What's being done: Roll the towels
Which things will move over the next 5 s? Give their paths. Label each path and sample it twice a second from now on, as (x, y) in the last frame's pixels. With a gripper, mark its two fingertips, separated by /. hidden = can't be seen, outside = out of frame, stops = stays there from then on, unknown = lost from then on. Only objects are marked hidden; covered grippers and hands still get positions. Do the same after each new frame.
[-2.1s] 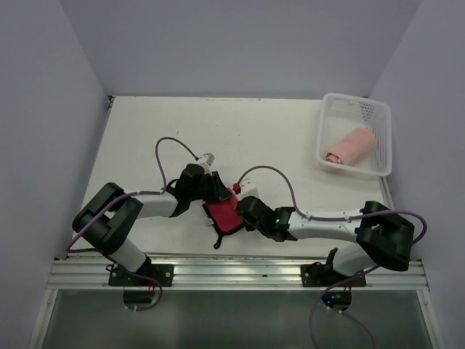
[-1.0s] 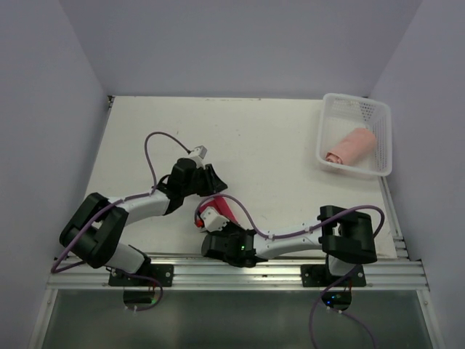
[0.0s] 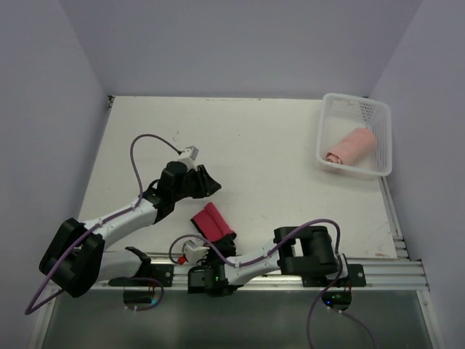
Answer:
robot's left gripper: (213, 186)/(220, 185) (216, 199)/(221, 199) (218, 217)/(222, 217) (219, 217)/(224, 217) (220, 216)/(224, 215) (219, 216)/(224, 215) (219, 216)/(224, 215) (219, 216)/(224, 215) (219, 194)/(224, 194) (222, 186)/(228, 186) (219, 193)/(224, 193)
robot's right gripper: (226, 236)/(227, 234) (226, 240)/(226, 239) (225, 240)/(225, 239) (226, 242)/(226, 237) (230, 249)/(236, 236) (236, 231)/(247, 223) (228, 236)/(238, 232) (229, 235)/(230, 235) (233, 234)/(234, 233) (225, 235)/(227, 233) (218, 240)/(219, 238)

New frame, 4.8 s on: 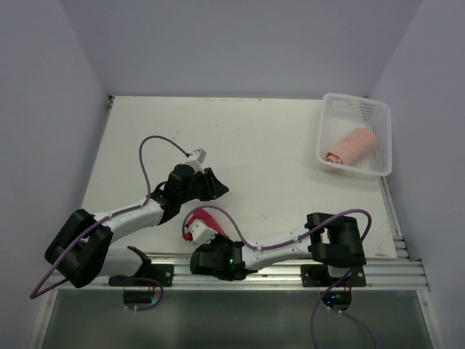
red towel with black trim: (208, 228) (206, 230) (206, 234) (206, 237) (206, 239) (205, 240) (204, 241) (206, 239) (211, 228) (213, 223) (210, 228)
robot's left gripper: (222, 189)/(227, 189) (216, 198)/(222, 197) (209, 218)/(214, 218) (209, 221)/(214, 220) (209, 221)/(214, 220) (209, 221)/(213, 220) (208, 221)/(212, 221) (207, 221)/(211, 221) (214, 185)/(219, 185) (216, 189)/(221, 189) (210, 204)/(215, 203)
robot's right gripper: (221, 237)/(222, 235) (219, 242)/(219, 241) (219, 246)/(220, 245) (219, 247)/(221, 242) (227, 233)/(237, 224) (218, 241)/(229, 236) (217, 246)/(221, 244) (218, 247)/(218, 247) (224, 233)/(224, 233) (225, 224)/(225, 224) (217, 231)/(217, 231)

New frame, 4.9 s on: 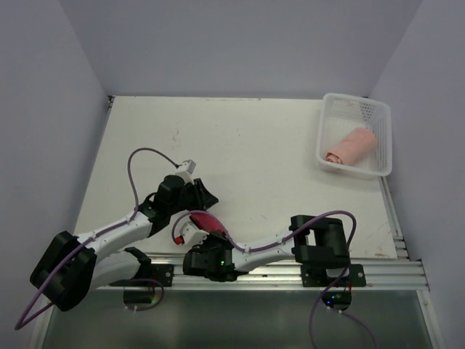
red towel with black trim: (210, 228) (209, 229) (209, 230) (208, 232) (208, 232) (207, 231) (206, 230) (236, 197) (280, 149) (324, 102) (330, 116)
robot's left gripper: (212, 199)/(217, 199) (206, 212)/(211, 212) (204, 218)/(209, 217) (202, 217)/(207, 216) (202, 217)/(207, 216) (202, 217)/(207, 216) (202, 217)/(206, 216) (187, 177)/(196, 176) (178, 167)/(187, 166) (184, 178)/(192, 177) (186, 175)/(194, 175)
robot's right gripper: (217, 231)/(217, 231) (217, 235)/(217, 235) (215, 239)/(218, 234) (208, 238)/(219, 224) (204, 234)/(216, 220) (206, 237)/(218, 223) (209, 233)/(210, 231) (222, 232)/(224, 230) (256, 157)/(258, 156) (318, 110)/(320, 111) (334, 124)/(336, 126)

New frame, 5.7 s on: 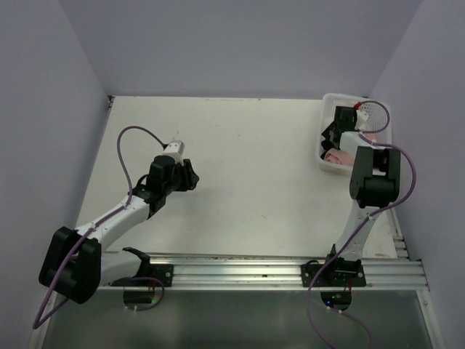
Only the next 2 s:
robot's left gripper: (188, 177)/(197, 177) (187, 176)/(199, 177) (180, 163)/(196, 164) (162, 149)/(184, 148) (148, 157)/(171, 154)
robot's right gripper: (328, 136)/(336, 142) (326, 126)/(340, 137) (328, 115)/(346, 127) (291, 144)/(314, 146) (291, 161)/(316, 163)

